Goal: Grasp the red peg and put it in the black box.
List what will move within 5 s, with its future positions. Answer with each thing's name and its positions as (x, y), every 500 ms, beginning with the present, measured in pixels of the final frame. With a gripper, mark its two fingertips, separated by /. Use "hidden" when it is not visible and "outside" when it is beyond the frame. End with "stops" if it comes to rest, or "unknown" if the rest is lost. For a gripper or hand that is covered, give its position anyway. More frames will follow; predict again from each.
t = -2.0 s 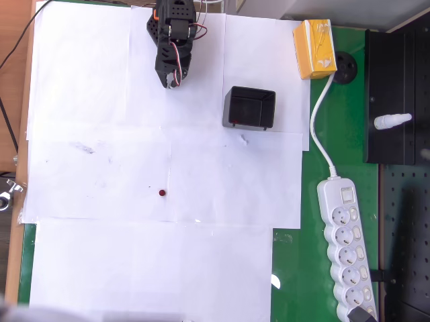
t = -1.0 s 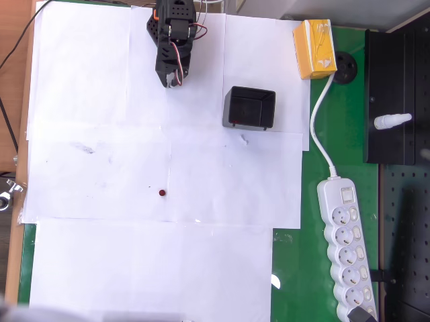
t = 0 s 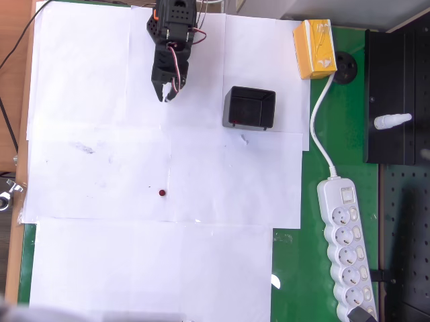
black robot gripper: (161, 101)/(166, 101) (160, 114)/(164, 114) (158, 126)/(163, 126) (156, 139)/(162, 138) (154, 150)/(171, 152) (151, 162)/(178, 164) (150, 174)/(177, 176) (150, 184)/(178, 186) (154, 189)/(181, 191) (155, 193)/(182, 194) (156, 195)/(179, 196)

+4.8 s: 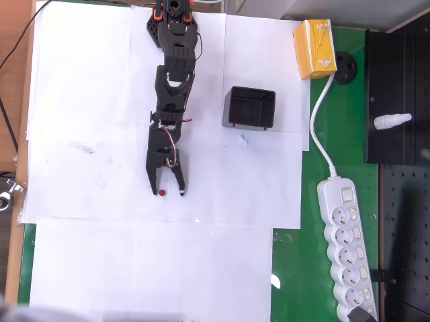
red peg: (162, 193) (162, 193) (162, 193) (163, 199) (167, 205) (189, 187) (216, 164) (242, 144) (252, 126) (252, 111) (248, 113)
black robot gripper: (155, 195)/(182, 196) (156, 195)/(175, 195) (158, 195)/(168, 195) (158, 201)/(167, 201) (163, 206)/(173, 207) (185, 188)/(194, 188) (212, 164)/(221, 163) (238, 144)/(247, 142) (248, 126)/(256, 124) (249, 112)/(257, 110) (246, 107)/(257, 105)

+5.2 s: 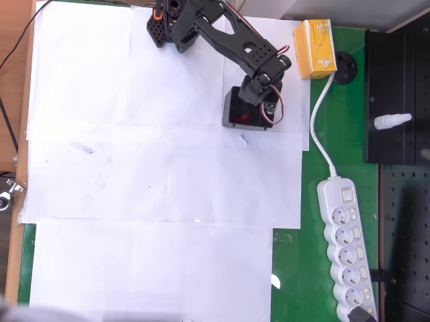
black robot gripper: (246, 106)/(259, 104) (234, 111)/(245, 109) (215, 114)/(223, 113) (180, 105)/(185, 105) (168, 91)/(173, 91) (166, 87)/(171, 87) stops

